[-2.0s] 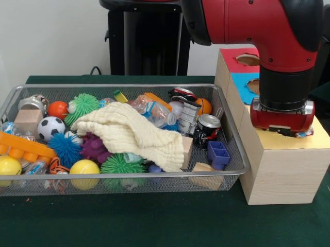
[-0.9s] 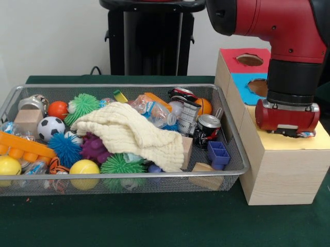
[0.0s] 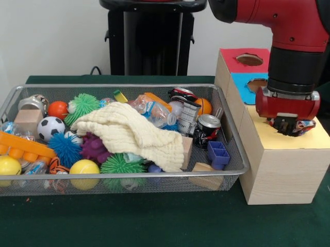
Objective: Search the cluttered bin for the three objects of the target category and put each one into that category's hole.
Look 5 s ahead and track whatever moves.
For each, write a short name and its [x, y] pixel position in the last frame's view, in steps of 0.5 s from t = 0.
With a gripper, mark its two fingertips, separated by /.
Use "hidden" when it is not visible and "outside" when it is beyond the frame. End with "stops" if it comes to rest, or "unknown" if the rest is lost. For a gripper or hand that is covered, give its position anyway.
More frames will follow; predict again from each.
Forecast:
multicolored patterned cloth: [294, 128] [294, 129] [293, 125] [293, 122] [289, 122] stops
gripper: [277, 152]/[277, 152] [274, 155]/[274, 155] [278, 142]/[278, 142] [286, 114]/[286, 114] [291, 102]/[291, 102] [288, 101]/[288, 101] [286, 106]/[286, 106] [288, 107]/[288, 107] [292, 112]/[292, 112] [290, 115]/[290, 115] [290, 115]/[290, 115]

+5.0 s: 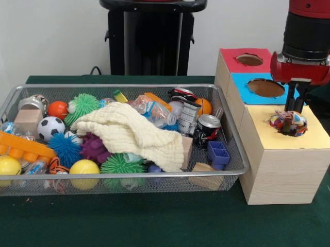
gripper: [290, 115]/[290, 115] [290, 114]/[290, 114] [293, 111]/[293, 111] [298, 92]/[298, 92] [292, 93]/[292, 93] [286, 100]/[286, 100] [285, 112]/[285, 112] [285, 115]/[285, 115] [285, 116]/[285, 116] [285, 117]/[285, 117] [286, 122]/[286, 122]

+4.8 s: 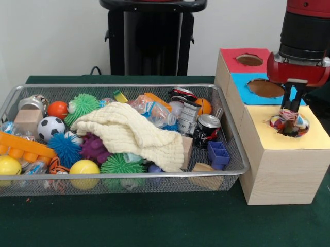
multicolored patterned cloth: [290, 123] [292, 129] [293, 132] [292, 131] [291, 127] [291, 125] [290, 125] [288, 125] stops
gripper: [285, 118]/[285, 118] [281, 156]/[281, 156] [287, 161]/[287, 161] [286, 160]/[286, 160] [276, 144]/[276, 144] [285, 124]/[285, 124] [291, 120]/[291, 120] [294, 111]/[294, 111] [302, 103]/[302, 103] [296, 104]/[296, 104] [283, 107]/[283, 107]

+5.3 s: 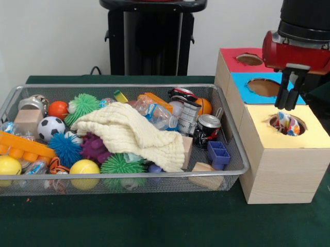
gripper: [281, 109]/[281, 109] [281, 117]/[281, 117] [282, 121]/[282, 121] [292, 121]/[292, 121] [294, 123]/[294, 123] [288, 129]/[288, 129] [286, 130]/[286, 130] [284, 131]/[284, 131] [280, 132]/[280, 132] [280, 136]/[280, 136] [280, 143]/[280, 143]

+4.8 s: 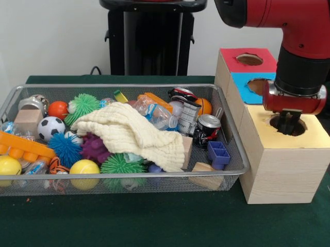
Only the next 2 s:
gripper: [280, 138]/[280, 138] [279, 146]/[279, 146] [280, 147]/[280, 147] [284, 137]/[284, 137] [295, 118]/[295, 118]

